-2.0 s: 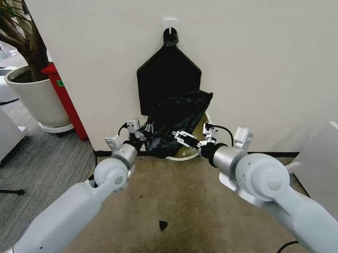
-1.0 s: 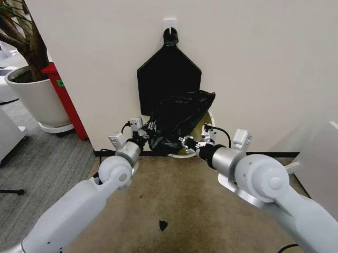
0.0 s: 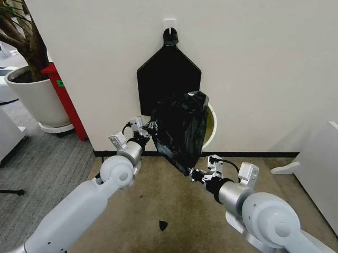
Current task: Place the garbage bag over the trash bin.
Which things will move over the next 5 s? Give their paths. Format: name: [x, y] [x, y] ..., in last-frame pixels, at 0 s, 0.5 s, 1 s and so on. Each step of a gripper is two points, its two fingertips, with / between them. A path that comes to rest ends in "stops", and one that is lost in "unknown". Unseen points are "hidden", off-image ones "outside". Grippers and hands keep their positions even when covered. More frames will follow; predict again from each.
black garbage bag: [181, 129] [181, 129] [180, 129] [177, 129] [178, 126] [181, 125] [178, 127] [176, 131] [174, 135] [172, 140] [170, 144]
white trash bin: [184, 124] [184, 124] [183, 124] [182, 124] [182, 123] [185, 122] [183, 124] [182, 128] [180, 132] [178, 136] [177, 142]
robot's left gripper: [157, 117]/[157, 117] [157, 118]/[158, 118] [156, 118]/[156, 118] [155, 117]/[155, 117] [155, 116]/[155, 116] [157, 114]/[157, 114] [154, 118]/[155, 118] [153, 121]/[153, 121] [151, 120]/[152, 119] [146, 122]/[146, 122] [150, 126]/[150, 126]
robot's right gripper: [186, 165]/[185, 165] [196, 159]/[196, 159] [198, 161]/[190, 158] [193, 175]/[180, 161] [182, 177]/[175, 157] [186, 176]/[178, 157] [212, 169]/[195, 161] [215, 169]/[197, 163] [214, 171]/[195, 167] [223, 157]/[202, 153] [223, 114]/[200, 117]

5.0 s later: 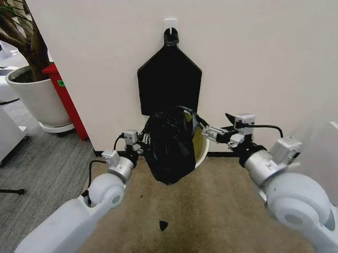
black garbage bag: [170, 144] [171, 147] [172, 146] [176, 146] [182, 148] [184, 152] [184, 151] [178, 139] [171, 134] [173, 137] [175, 138]
white trash bin: [177, 142] [179, 146] [180, 146] [181, 147] [183, 149] [184, 151] [184, 150] [178, 141] [176, 139] [178, 142] [180, 143]
robot's left gripper: [150, 126]/[150, 126] [153, 128]/[154, 129] [153, 126]/[154, 127] [155, 127]/[156, 127] [155, 128]/[156, 128] [154, 130]/[155, 130] [154, 130]/[155, 130] [149, 132]/[149, 132] [145, 135]/[145, 134] [148, 138]/[149, 137] [149, 138]/[150, 137]
robot's right gripper: [223, 114]/[200, 117] [211, 125]/[191, 124] [208, 126]/[198, 125] [207, 123]/[207, 123] [222, 118]/[222, 118] [217, 129]/[217, 129] [214, 137]/[214, 137] [227, 129]/[220, 131] [239, 141]/[226, 134] [218, 156]/[204, 148] [216, 160]/[201, 152]

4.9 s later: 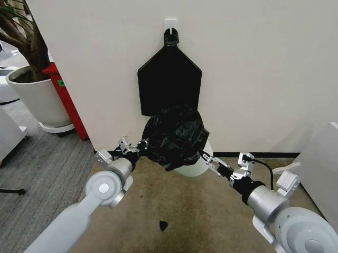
black garbage bag: [175, 138] [177, 138] [180, 138] [181, 138] [180, 140] [178, 145] [177, 149] [178, 151] [180, 151] stops
white trash bin: [180, 143] [181, 143] [183, 141] [182, 139] [181, 141] [180, 145] [178, 149] [179, 150] [181, 150] stops
robot's left gripper: [149, 138]/[150, 137] [150, 137]/[151, 137] [152, 136]/[152, 135] [153, 135]/[153, 134] [147, 132]/[148, 132] [146, 137]/[146, 137] [150, 136]/[151, 136] [152, 135]/[153, 135] stops
robot's right gripper: [216, 159]/[201, 151] [216, 161]/[200, 153] [230, 171]/[213, 162] [230, 174]/[213, 165] [241, 161]/[222, 154] [203, 130]/[187, 137] [171, 140]/[166, 141] [171, 145]/[171, 145] [179, 143]/[179, 143] [174, 149]/[174, 149] [176, 145]/[176, 145]

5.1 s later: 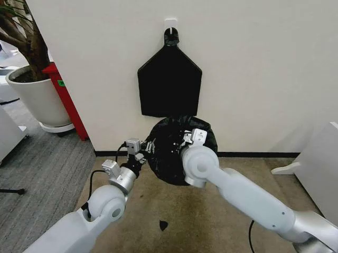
black garbage bag: [182, 150] [183, 152] [184, 152] [185, 153] [185, 154] [183, 155] [182, 155] [181, 155] [179, 153] [176, 148] [174, 142]
robot's left gripper: [155, 133]/[155, 133] [154, 133]/[154, 133] [153, 133]/[154, 133] [154, 133]/[155, 134] [156, 137]/[157, 137] [153, 136]/[154, 136] [153, 135]/[154, 135] [154, 135]/[155, 135] [150, 137]/[151, 137] [142, 135]/[142, 135] [147, 143]/[147, 142]
robot's right gripper: [178, 146]/[178, 146] [179, 145]/[179, 144] [176, 147]/[175, 147] [174, 148]/[174, 148] [173, 146]/[173, 146] [174, 148]/[174, 148] [178, 152]/[178, 152] [165, 161]/[165, 161] [168, 142]/[162, 141] [212, 139]/[195, 134] [222, 182]/[211, 168]

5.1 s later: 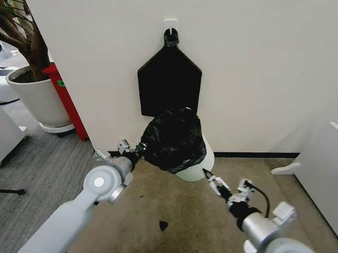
black garbage bag: [174, 141] [176, 143] [177, 142] [177, 142] [177, 143] [177, 143] [183, 148] [184, 149] [187, 151] [191, 154] [192, 153]
white trash bin: [180, 146] [181, 148] [184, 146] [184, 144] [183, 144] [185, 144] [190, 148] [192, 149] [193, 149] [194, 150] [196, 151]
robot's left gripper: [148, 144]/[148, 143] [149, 144]/[149, 144] [151, 144]/[152, 143] [151, 142]/[151, 141] [149, 137]/[149, 137] [156, 133]/[156, 133] [162, 133]/[162, 133] [163, 132]/[163, 132] stops
robot's right gripper: [216, 183]/[205, 169] [210, 180]/[197, 166] [216, 184]/[201, 171] [217, 188]/[202, 174] [242, 176]/[229, 161] [245, 127]/[241, 109] [229, 138]/[221, 125] [228, 137]/[219, 123] [239, 143]/[225, 134] [234, 144]/[221, 137] [236, 142]/[222, 134]

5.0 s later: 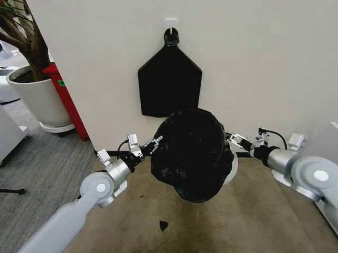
black garbage bag: [192, 153] [190, 148] [181, 144] [179, 142] [179, 141] [179, 143] [179, 145] [180, 148] [182, 147] [185, 145] [186, 143]
white trash bin: [196, 151] [194, 146] [185, 144] [183, 144] [182, 144] [182, 145] [181, 146] [180, 147] [182, 146] [185, 144] [186, 143]
robot's left gripper: [165, 133]/[165, 133] [161, 132]/[161, 132] [154, 135]/[154, 134] [152, 139]/[153, 139] [152, 137]/[153, 136] [153, 137]/[153, 136] [148, 131]/[149, 131] [155, 136]/[155, 136] [157, 134]/[158, 133] [160, 130]/[161, 130] [159, 127]/[160, 127]
robot's right gripper: [236, 142]/[222, 134] [239, 139]/[230, 127] [237, 146]/[229, 139] [210, 174]/[197, 164] [205, 186]/[192, 176] [209, 187]/[195, 177] [240, 163]/[221, 154] [205, 118]/[191, 116] [174, 132]/[170, 130] [173, 137]/[173, 137] [177, 151]/[177, 151]

